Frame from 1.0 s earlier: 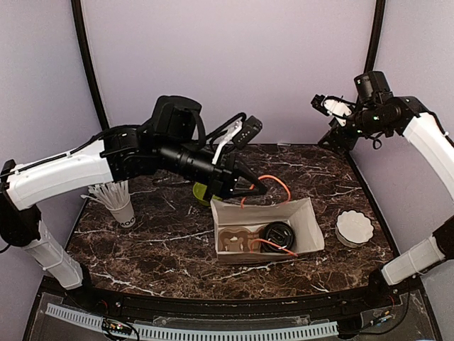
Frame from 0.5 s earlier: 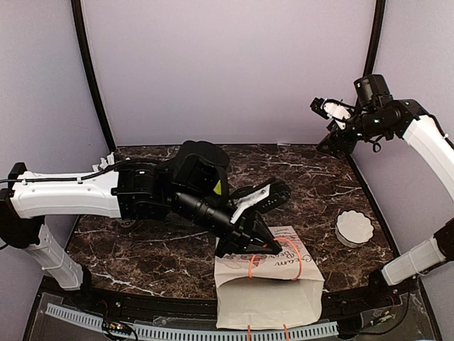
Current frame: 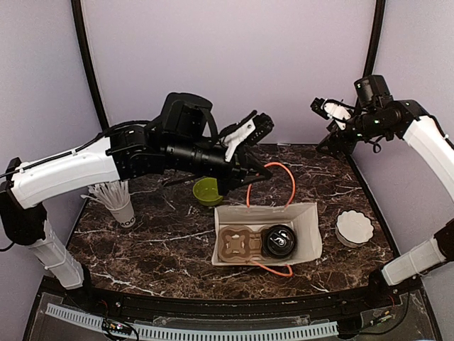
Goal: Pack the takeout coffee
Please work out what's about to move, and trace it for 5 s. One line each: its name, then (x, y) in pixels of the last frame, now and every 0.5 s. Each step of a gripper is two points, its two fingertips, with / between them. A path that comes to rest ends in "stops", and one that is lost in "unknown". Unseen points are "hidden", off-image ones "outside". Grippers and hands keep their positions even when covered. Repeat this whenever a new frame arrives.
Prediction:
white paper bag with orange handles: (267, 234) (261, 214) stops
white paper-wrapped straw: (109, 195) (109, 195) (109, 195) (109, 195) (109, 195) (109, 195) (109, 195) (106, 193) (100, 185) (106, 193) (107, 192)
robot's left gripper: (271, 176)/(271, 177) (260, 147)/(269, 159) (193, 104)/(214, 121) (118, 138)/(134, 141) (89, 154)/(100, 153) (89, 167)/(98, 165) (92, 169)/(98, 168) (92, 165)/(94, 165) (87, 155)/(88, 155) (92, 165)/(93, 164) (89, 163)/(94, 162)
robot's right gripper: (317, 149)/(329, 130) (310, 151)/(324, 133) (307, 150)/(326, 135) (305, 160)/(321, 148) (311, 164)/(325, 152) (313, 161)/(327, 151) (313, 163)/(326, 152) (313, 164)/(325, 154) (312, 165)/(324, 155) stops

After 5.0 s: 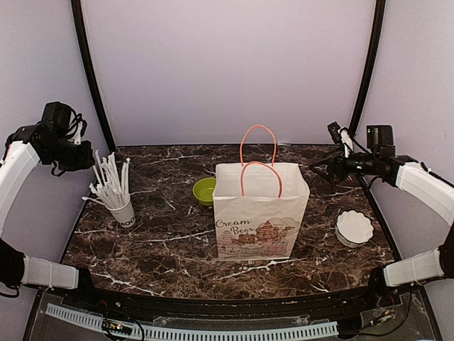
white paper-wrapped straw: (106, 192) (111, 188) (112, 188) (112, 188) (96, 166) (102, 122) (181, 124) (227, 165) (266, 204) (269, 206) (269, 206)
robot's left gripper: (89, 163)/(94, 162) (87, 165)/(97, 163) (93, 158)/(103, 156) (99, 156)/(104, 155) (90, 132)/(90, 131) (79, 81)/(80, 81) (176, 75)/(176, 75) (240, 124)/(240, 125) (249, 156)/(267, 177) (198, 122)/(224, 144) (145, 116)/(175, 128)
robot's right gripper: (311, 167)/(323, 157) (311, 167)/(323, 157) (311, 167)/(322, 157) (310, 168)/(322, 158) (309, 170)/(321, 160) (310, 171)/(321, 161) (310, 171)/(321, 161) (310, 172)/(321, 162) (309, 174)/(320, 164) (313, 158)/(328, 147) (345, 106)/(369, 105)

